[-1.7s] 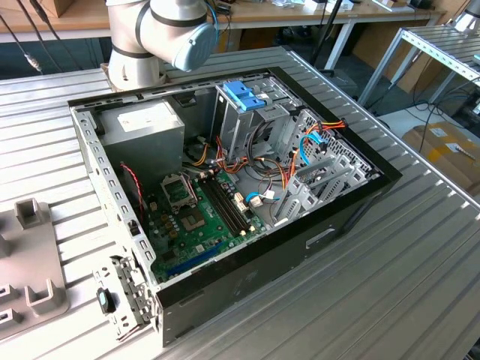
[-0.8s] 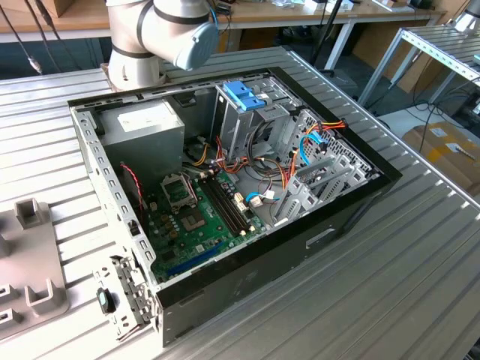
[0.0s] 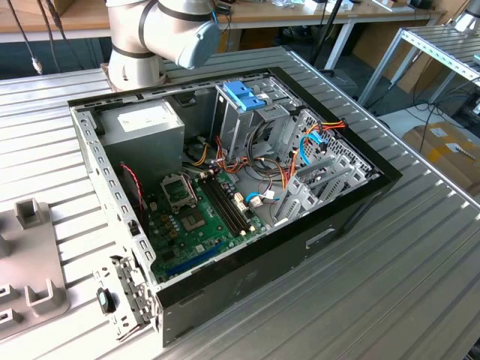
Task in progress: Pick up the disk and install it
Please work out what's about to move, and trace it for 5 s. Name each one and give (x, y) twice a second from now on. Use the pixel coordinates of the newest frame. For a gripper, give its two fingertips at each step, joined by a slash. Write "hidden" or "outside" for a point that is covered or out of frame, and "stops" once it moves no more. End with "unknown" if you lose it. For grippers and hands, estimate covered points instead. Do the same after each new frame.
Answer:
hard disk in blue caddy: hidden (4, 57) (9, 52) (18, 43) (43, 42) (68, 40) (93, 38) (119, 37) (135, 36) (151, 35) (164, 34)
gripper: outside outside outside outside outside/(25, 1) outside outside outside outside outside outside

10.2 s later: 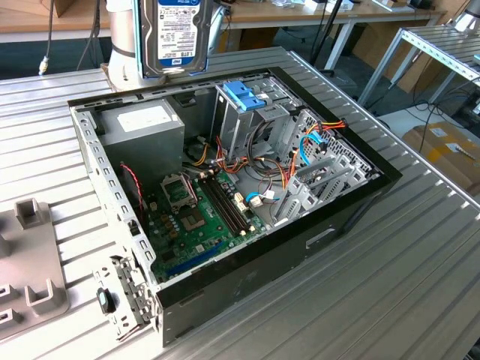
hard disk in blue caddy: (174, 33) (179, 33) (184, 33) (188, 32) (200, 31) (208, 31) (216, 30) (225, 29) (234, 28) (244, 27) (249, 26)

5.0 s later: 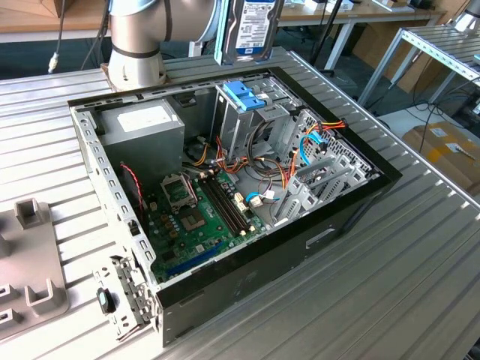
hard disk in blue caddy: (249, 26) (251, 26) (252, 26) (253, 26) (254, 27) (256, 28) (257, 28) stops

